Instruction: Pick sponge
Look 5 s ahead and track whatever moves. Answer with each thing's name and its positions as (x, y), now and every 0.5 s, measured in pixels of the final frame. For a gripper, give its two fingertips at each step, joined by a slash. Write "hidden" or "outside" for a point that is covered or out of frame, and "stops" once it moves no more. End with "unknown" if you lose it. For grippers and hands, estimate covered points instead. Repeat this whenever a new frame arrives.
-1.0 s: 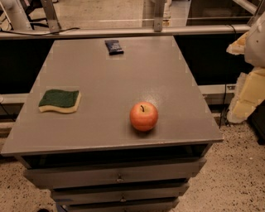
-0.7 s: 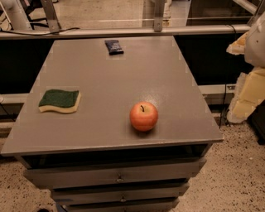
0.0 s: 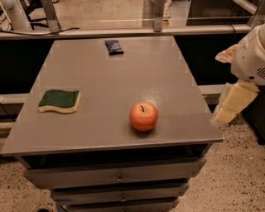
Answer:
robot gripper: (215, 123)/(217, 58) (199, 124)/(204, 63) (179, 121)/(188, 66) (156, 115)/(167, 64) (135, 111)/(147, 63) (119, 111)/(131, 66) (102, 111)/(117, 68) (86, 114)/(101, 72) (70, 118)/(84, 75) (64, 114)/(78, 77) (61, 107)/(71, 86)

